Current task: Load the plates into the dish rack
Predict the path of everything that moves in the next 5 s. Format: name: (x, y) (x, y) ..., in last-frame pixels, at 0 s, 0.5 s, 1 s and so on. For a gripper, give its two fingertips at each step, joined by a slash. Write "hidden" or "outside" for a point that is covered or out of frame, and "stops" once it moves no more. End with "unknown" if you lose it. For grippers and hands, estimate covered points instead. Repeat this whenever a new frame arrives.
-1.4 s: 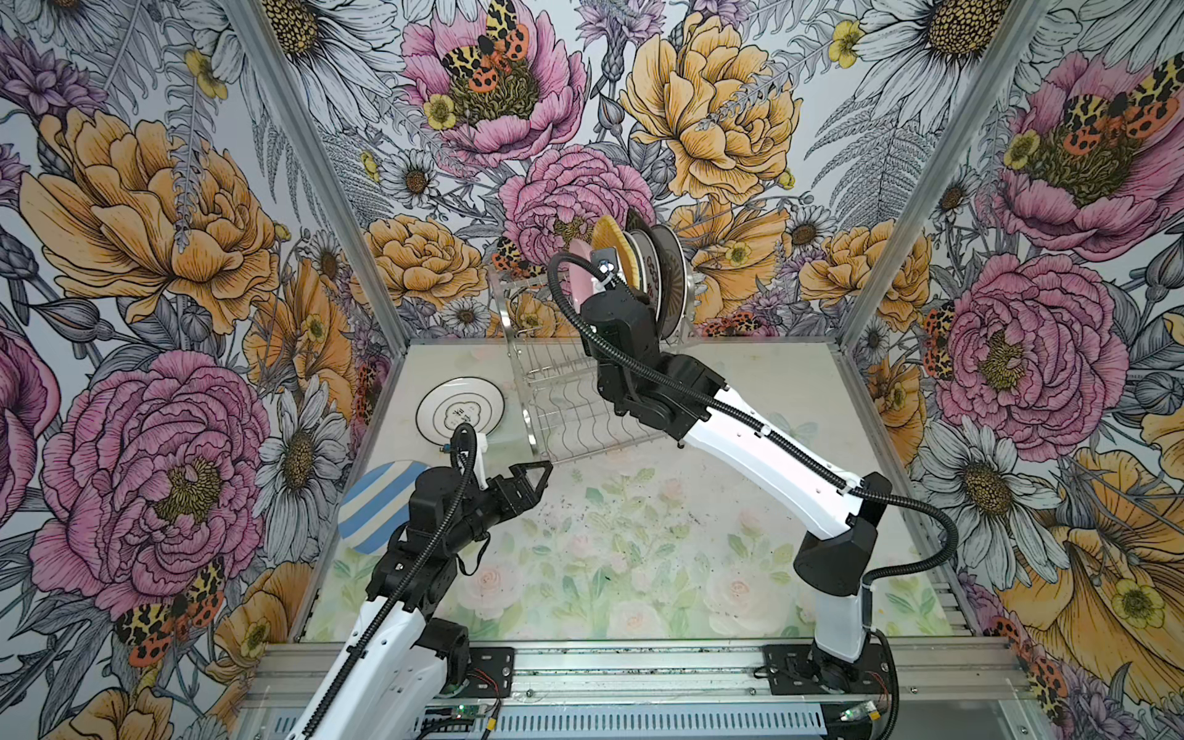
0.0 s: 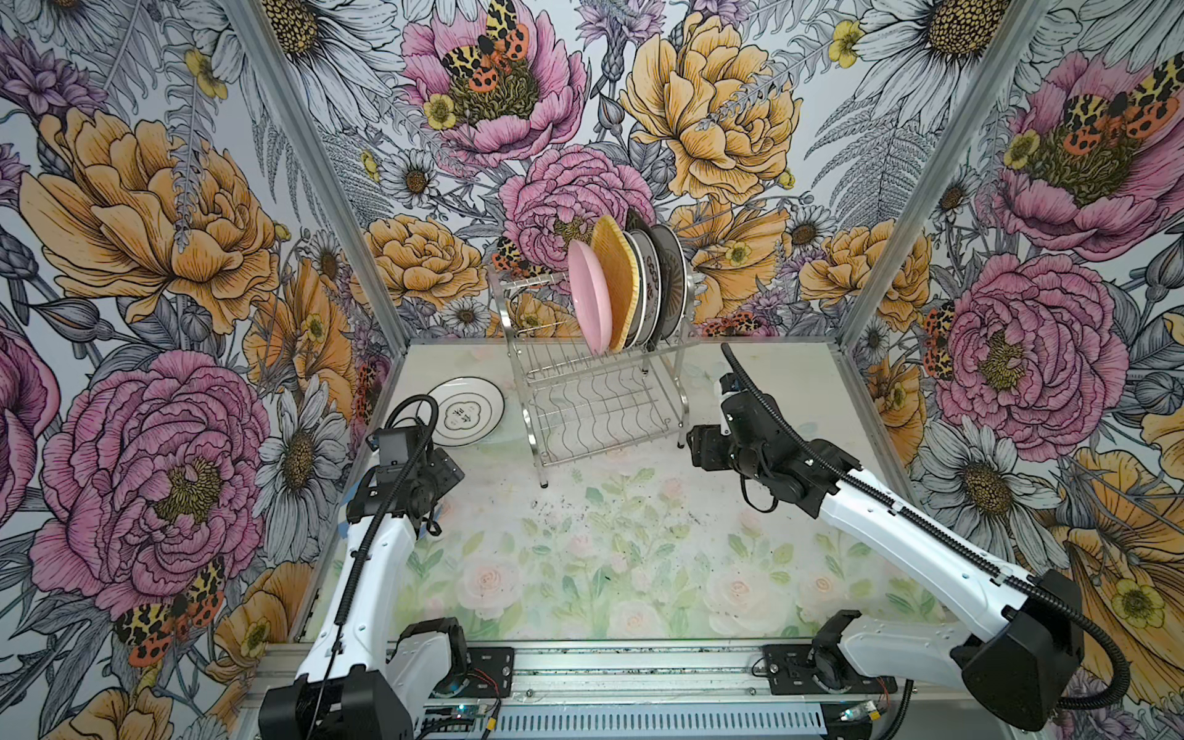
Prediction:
blue and white striped plate: (387, 507) (390, 506) (394, 505) (396, 505) (399, 508) (406, 515) (413, 522) stops
left gripper: (451, 457)/(464, 475) (438, 447)/(439, 468) (424, 437)/(413, 461) (414, 435)/(395, 460) (410, 444)/(391, 469) (410, 454)/(389, 479) (409, 464)/(387, 490) (399, 471)/(376, 498) (390, 474)/(368, 503) (391, 465)/(367, 495) (394, 463)/(370, 493)

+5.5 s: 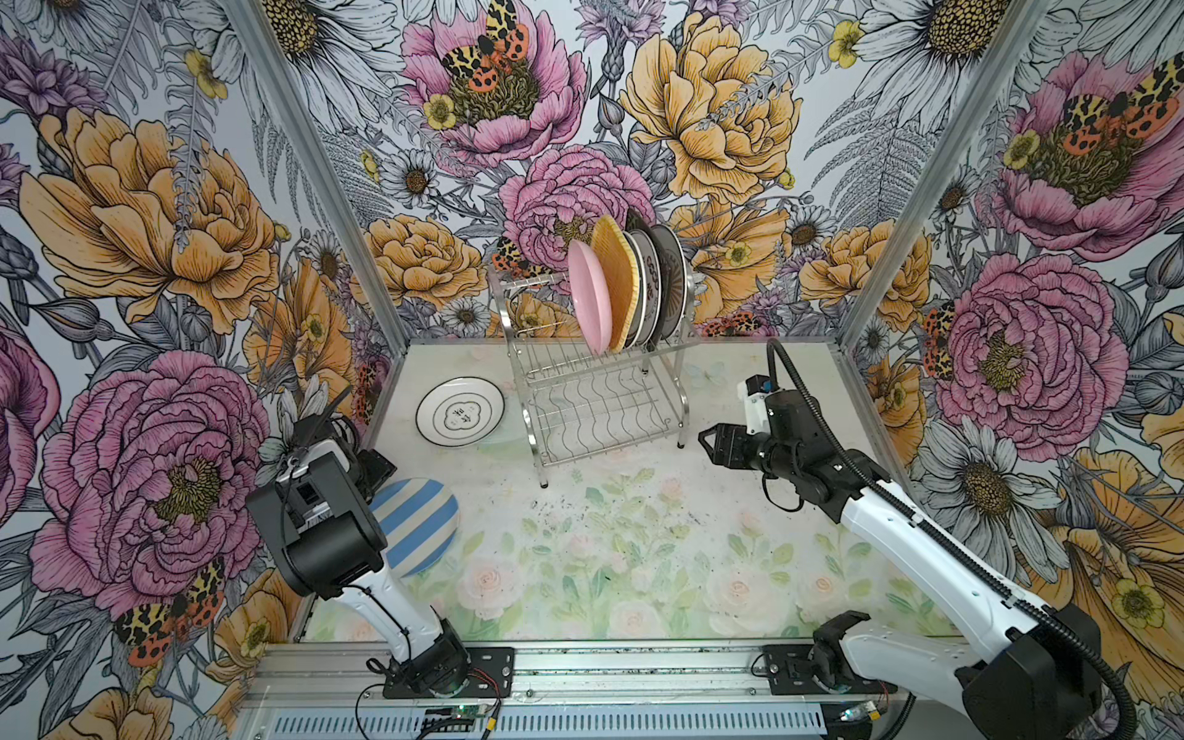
blue and white striped plate: (409, 527) (438, 536) (479, 553) (479, 553) (511, 563) (548, 577) (557, 575) (582, 567) (606, 559) (618, 556) (631, 553)
left gripper: (396, 468)/(372, 496) (426, 481)/(396, 512) (470, 490)/(437, 525) (453, 492)/(422, 525) (496, 500)/(461, 543) (532, 529)/(495, 569) (549, 552)/(508, 586) (573, 558)/(543, 581) (591, 549)/(580, 562) (597, 544)/(588, 557) (603, 538)/(596, 551)
right gripper: (699, 435)/(710, 461) (703, 435)/(714, 461) (705, 438)/(718, 464) (707, 440)/(718, 466) (707, 443)/(718, 468) (705, 447)/(717, 472) (700, 450)/(714, 475) (682, 474)/(701, 494) (659, 511)/(678, 525) (649, 527)/(662, 537) (640, 542)/(646, 549)

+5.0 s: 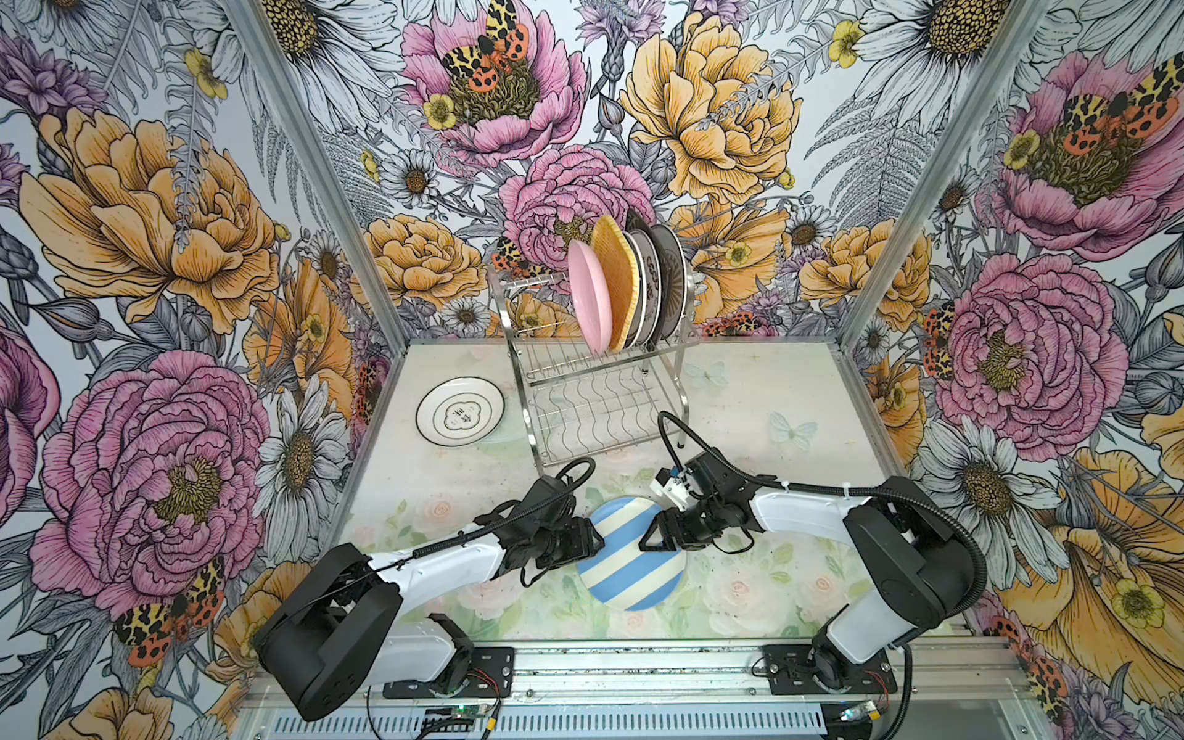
blue and white striped plate: (631, 553) (631, 548) (631, 542) (646, 489) (631, 437) (602, 363) (572, 297) stops
left gripper: (603, 538)/(596, 551) (595, 530)/(586, 545) (586, 522)/(577, 538) (564, 504)/(557, 525) (556, 494)/(550, 518) (553, 488)/(549, 514) stops
right gripper: (640, 542)/(646, 549) (646, 540)/(652, 548) (651, 538)/(659, 546) (667, 493)/(674, 502) (656, 445)/(663, 455) (619, 390)/(627, 395) (577, 342)/(586, 342) (564, 332)/(573, 332) stops

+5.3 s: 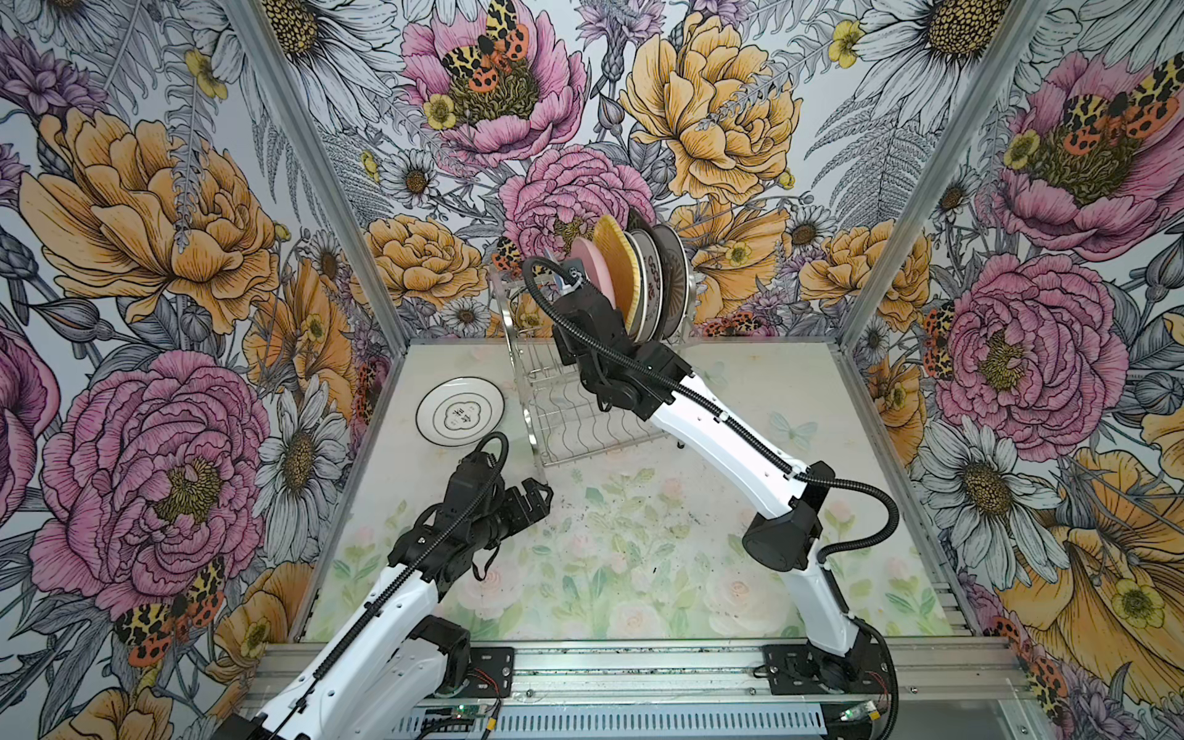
white plate with dark rim: (459, 411) (459, 411) (459, 411) (459, 411) (459, 411) (459, 411) (459, 411) (459, 411) (460, 415) (464, 427) (466, 459)
left gripper: (549, 485)/(548, 512) (548, 484)/(546, 512) (540, 482)/(538, 509) (503, 446)/(509, 469) (483, 397)/(490, 417) (476, 367)/(478, 383) (472, 362)/(453, 377) (475, 361)/(456, 375) (479, 372)/(458, 383) (485, 383)/(461, 392) (487, 409)/(455, 418)
right gripper: (561, 329)/(570, 329) (572, 324)/(586, 324) (578, 336)/(594, 336) (627, 376)/(635, 396) (676, 425)/(682, 448) (700, 441)/(706, 465) (703, 444)/(710, 468) stops

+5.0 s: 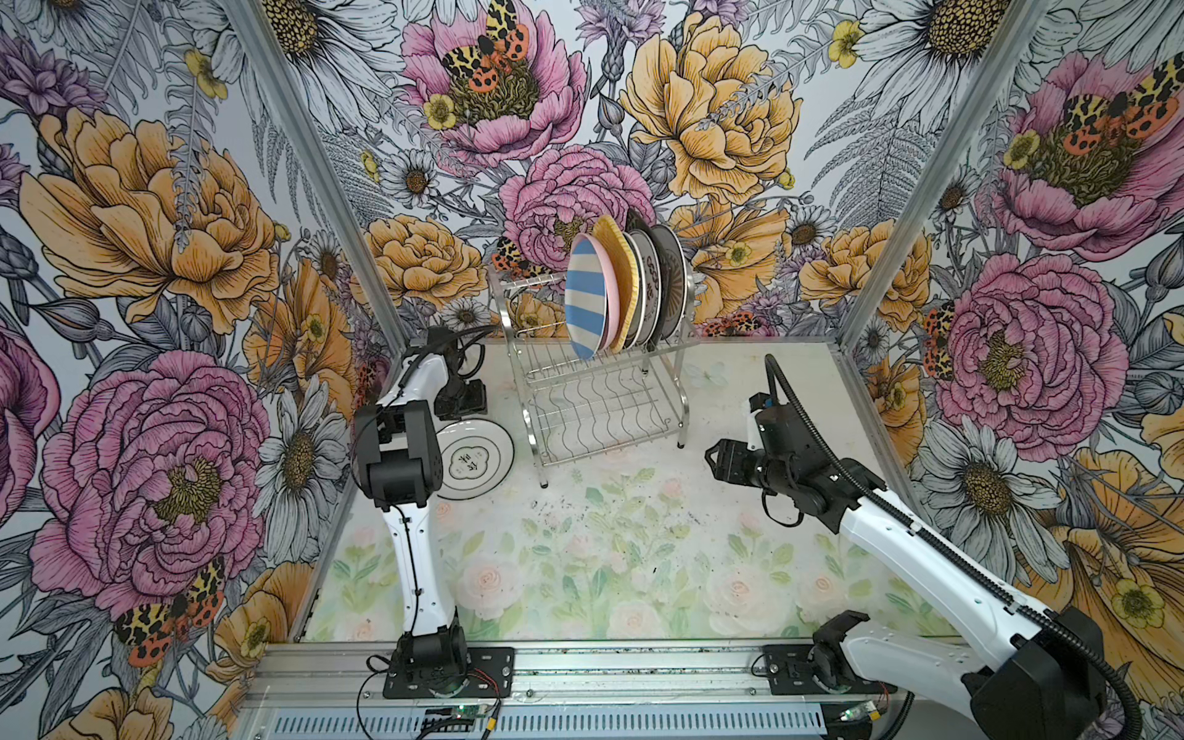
white plate with dark rim: (466, 459) (475, 501) (480, 525) (485, 546) (487, 546) (503, 551) (531, 563) (538, 566) (561, 560) (591, 553) (600, 551)
left gripper: (487, 409)/(455, 418) (498, 448)/(462, 455) (490, 466)/(454, 480) (480, 482)/(444, 504) (468, 487)/(432, 519) (493, 491)/(454, 526) (524, 495)/(485, 528) (518, 505)/(479, 540) (545, 523)/(513, 552) (581, 528)/(560, 545) (578, 539)/(567, 551)

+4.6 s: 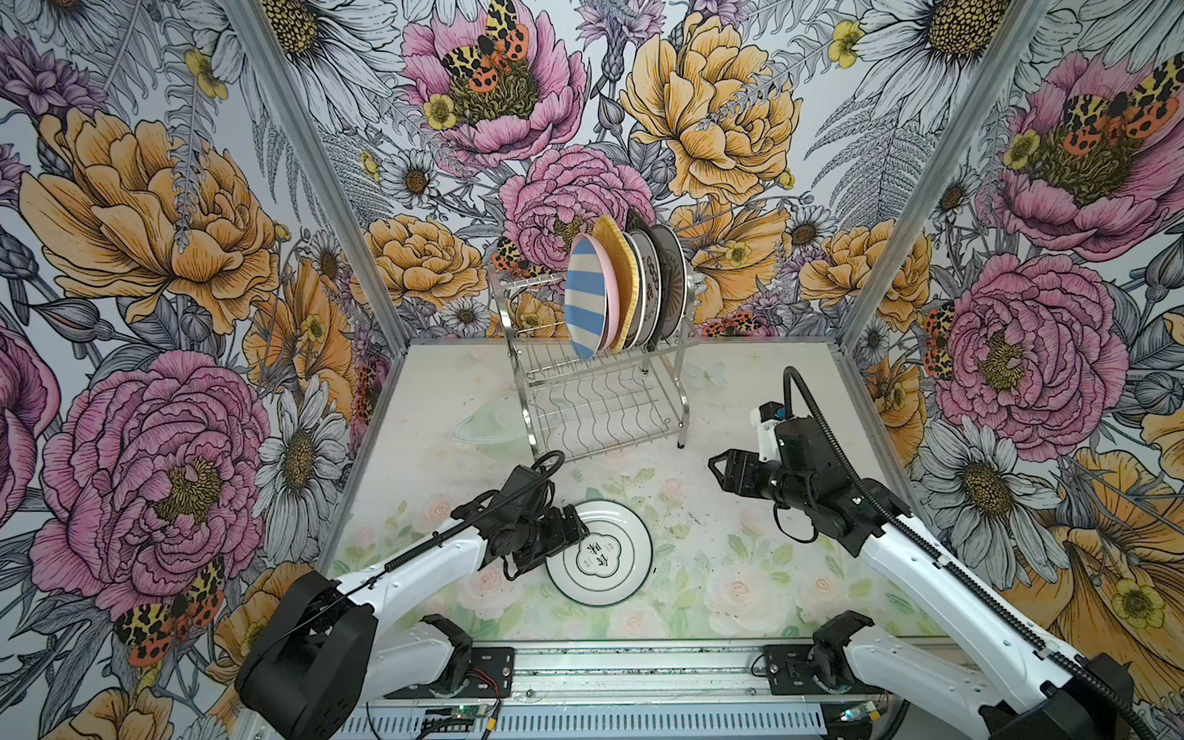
white plate with dark rim: (598, 551) (601, 551) (620, 542) (620, 542) (625, 507) (630, 502) (631, 498) (631, 496) (642, 468) (623, 390) (594, 310)
left gripper: (588, 529)/(570, 544) (575, 542)/(566, 553) (579, 542)/(574, 551) (579, 540)/(574, 549) (583, 509)/(577, 518) (586, 502)/(582, 509) (584, 493)/(576, 507) (579, 483)/(564, 503) (549, 472)/(538, 499) (540, 466)/(531, 496) (539, 465)/(529, 496)
right gripper: (709, 462)/(722, 487) (707, 462)/(720, 487) (705, 464)/(720, 487) (701, 470)/(716, 492) (670, 485)/(692, 499) (649, 486)/(659, 494) (651, 483)/(658, 493) (653, 481)/(660, 490) (666, 455)/(673, 464) (649, 381)/(657, 390) (607, 326)/(616, 330)

